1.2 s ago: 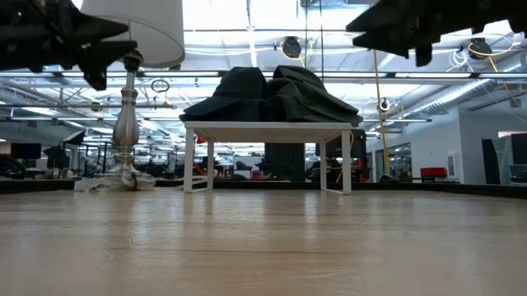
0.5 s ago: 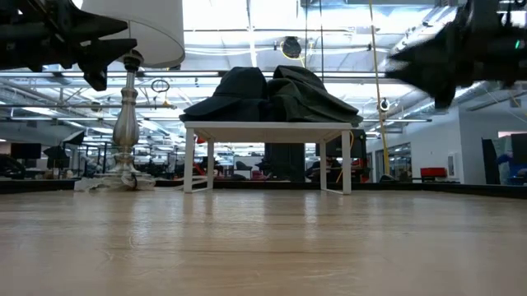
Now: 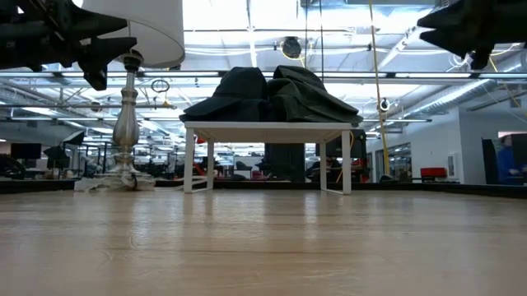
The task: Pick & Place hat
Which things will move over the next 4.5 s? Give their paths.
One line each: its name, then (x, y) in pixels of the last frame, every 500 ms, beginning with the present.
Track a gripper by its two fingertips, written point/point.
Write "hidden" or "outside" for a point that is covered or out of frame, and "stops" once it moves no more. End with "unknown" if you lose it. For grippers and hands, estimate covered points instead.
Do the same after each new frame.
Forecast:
robot's left gripper: (136, 38)/(127, 22) (136, 38)/(127, 21) (131, 19)/(119, 1) (132, 22)/(121, 5) (141, 71)/(136, 59) (140, 81)/(135, 69) stops
robot's right gripper: (414, 36)/(417, 46) outside/(420, 22) (412, 44)/(400, 60) (394, 109)/(393, 115) (399, 135)/(400, 138) (398, 134)/(399, 137) (393, 122)/(395, 127) stops

